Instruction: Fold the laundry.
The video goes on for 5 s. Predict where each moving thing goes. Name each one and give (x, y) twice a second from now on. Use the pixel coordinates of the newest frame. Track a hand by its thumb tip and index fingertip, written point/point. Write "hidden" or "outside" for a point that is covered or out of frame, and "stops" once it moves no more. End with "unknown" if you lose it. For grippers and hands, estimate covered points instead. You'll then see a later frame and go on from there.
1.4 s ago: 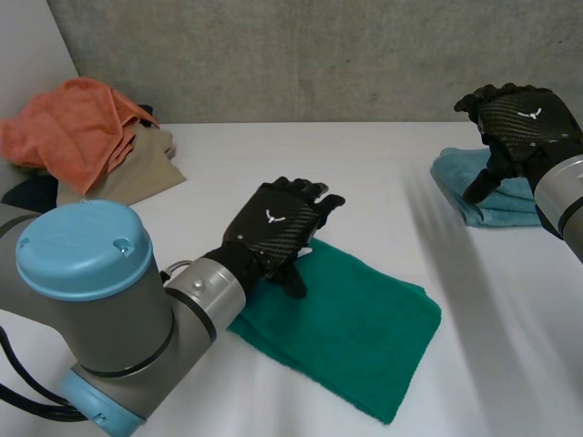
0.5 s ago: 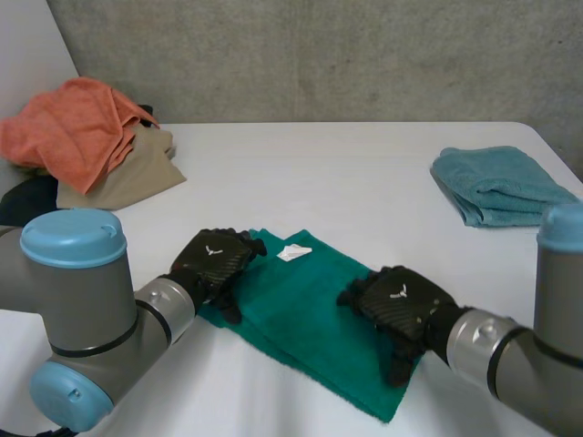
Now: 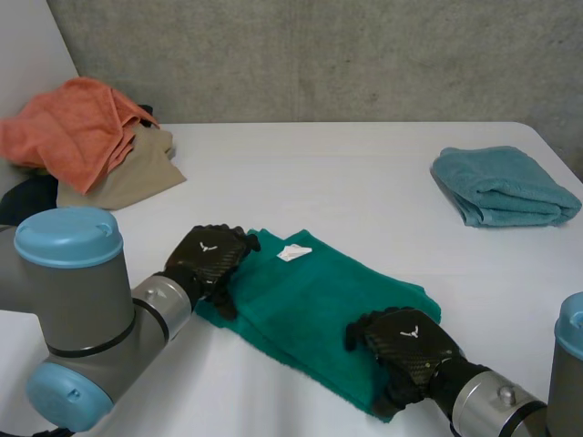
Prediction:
green towel: (326, 321) (326, 321) (326, 321) (326, 321) (355, 316) (352, 319) (342, 323) (342, 323) (342, 323) (348, 307) (358, 281)
left robot hand: (230, 316)/(257, 248) (231, 315)/(257, 246) (231, 313)/(256, 245) (231, 312)/(256, 243) (229, 311)/(256, 240) (229, 301)/(256, 226) (239, 301)/(264, 222) (256, 311)/(278, 230) (272, 322)/(292, 237) (275, 324)/(293, 238) (270, 320)/(286, 235)
right robot hand: (380, 412)/(350, 346) (380, 415)/(352, 356) (381, 419)/(353, 365) (382, 422)/(355, 375) (452, 331)/(419, 285) (358, 316)/(333, 287) (305, 339)/(284, 307) (351, 353)/(326, 300) (397, 368)/(368, 293) (414, 344)/(384, 270) (412, 294)/(381, 237)

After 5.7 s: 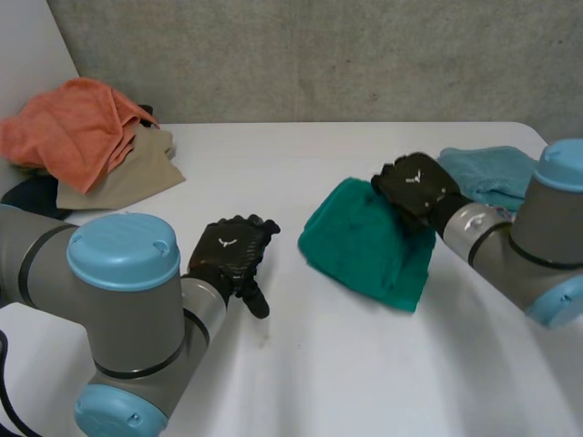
green towel: (372, 244) (496, 145) (517, 163) (518, 170) stops
orange towel: (75, 131) (75, 131) (75, 131) (75, 131) (75, 131) (75, 131) (123, 167) (222, 251) (265, 293) (270, 266) (294, 231)
left robot hand: (262, 314)/(277, 230) (252, 307)/(265, 226) (252, 308)/(265, 226) (252, 304)/(264, 222) (192, 230)/(191, 150) (80, 180)/(74, 115) (133, 195)/(138, 160) (244, 262)/(264, 204) (208, 284)/(233, 224) (198, 228)/(212, 200) (209, 237)/(222, 212)
right robot hand: (409, 225)/(378, 190) (528, 142)/(531, 106) (556, 166)/(557, 134) (578, 183)/(564, 129) (555, 133)/(543, 51) (414, 267)/(375, 187) (394, 306)/(351, 229) (408, 304)/(368, 225) (387, 332)/(347, 255) (362, 264)/(338, 217) (363, 232)/(341, 201)

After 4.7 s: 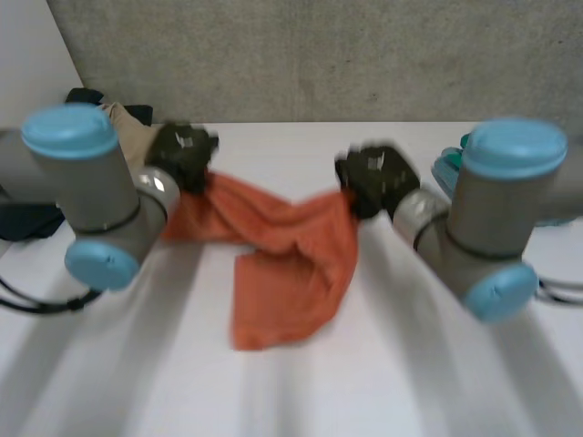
orange towel: (273, 248) (308, 219) (305, 251) (302, 282) (299, 232) (291, 89) (266, 223) (266, 241) (279, 239) (269, 200) (321, 248)
left robot hand: (200, 188)/(211, 168) (215, 269)/(229, 240) (209, 285)/(228, 255) (203, 301)/(228, 269) (189, 211)/(210, 182) (153, 49)/(156, 23) (181, 299)/(200, 258) (214, 193)/(235, 146) (220, 178)/(241, 123) (148, 126)/(153, 77) (152, 194)/(161, 159)
right robot hand: (358, 213)/(343, 186) (367, 244)/(340, 211) (377, 274)/(338, 241) (386, 304)/(336, 271) (400, 218)/(361, 188) (415, 55)/(405, 29) (408, 307)/(362, 247) (330, 300)/(322, 223) (333, 271)/(338, 205) (417, 170)/(415, 144) (455, 211)/(430, 182)

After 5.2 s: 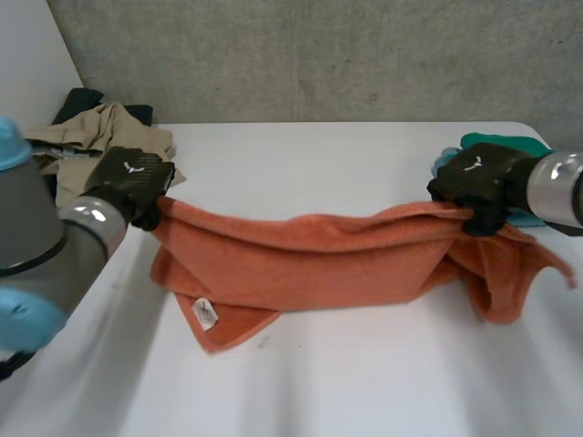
orange towel: (342, 267) (264, 62) (291, 145) (319, 228) (314, 248) (317, 294) (312, 209) (314, 248) (316, 288) (324, 288) (332, 267)
left robot hand: (153, 221)/(165, 192) (117, 53)/(123, 23) (128, 141)/(137, 109) (140, 229)/(150, 196) (120, 287)/(134, 255) (99, 345)/(129, 299) (116, 170)/(130, 139) (110, 265)/(131, 228) (104, 359)/(133, 316) (129, 326)/(151, 290) (171, 228)/(180, 203)
right robot hand: (470, 228)/(436, 198) (450, 64)/(428, 27) (450, 174)/(434, 135) (450, 284)/(440, 243) (497, 297)/(475, 269) (540, 351)/(499, 316) (503, 168)/(478, 139) (522, 251)/(490, 219) (542, 333)/(502, 299) (527, 320)/(490, 286) (498, 254)/(470, 217)

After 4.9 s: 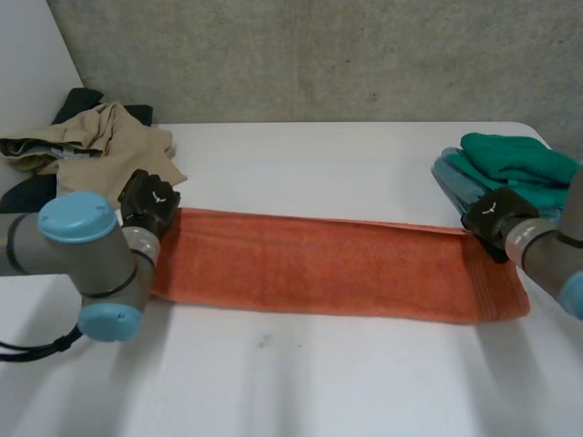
green towel: (517, 170) (516, 165) (516, 169) (516, 169) (516, 169) (517, 169) (525, 168) (534, 167) stops
folded blue towel: (503, 188) (501, 187) (501, 188) (501, 188) (501, 188) (502, 187) (507, 187) (514, 187) stops
left robot hand: (167, 231)/(175, 208) (186, 214)/(200, 181) (173, 268)/(190, 188) (175, 281)/(192, 199) (174, 284)/(191, 202) stops
right robot hand: (497, 259)/(469, 228) (502, 235)/(475, 176) (511, 299)/(477, 223) (512, 292)/(484, 217) (425, 229)/(419, 167) (412, 220)/(414, 169) (434, 216)/(441, 167) (449, 215)/(457, 165) (446, 218)/(443, 161) (452, 242)/(434, 180) (484, 300)/(459, 257)

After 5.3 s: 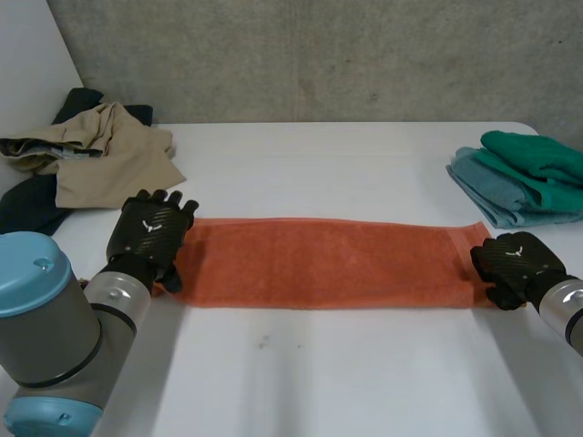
orange towel: (332, 265) (383, 280) (384, 280) (386, 281) (388, 281) (387, 279) (381, 273) (391, 286) (400, 300) (358, 305) (364, 310)
left robot hand: (175, 288)/(194, 204) (176, 289)/(194, 204) (188, 296)/(202, 225) (200, 303)/(210, 247) (212, 310)/(218, 269) (200, 298)/(207, 273) (167, 278)/(183, 239) (181, 315)/(208, 237) (183, 309)/(205, 226) (227, 307)/(251, 218) (306, 325)/(340, 229)
right robot hand: (493, 295)/(481, 274) (581, 303)/(567, 279) (581, 303)/(568, 281) (581, 304)/(569, 283) (581, 304)/(570, 285) (581, 301)/(572, 282) (581, 291)/(581, 273) outside outside (309, 327)/(286, 283) (417, 303)/(374, 219)

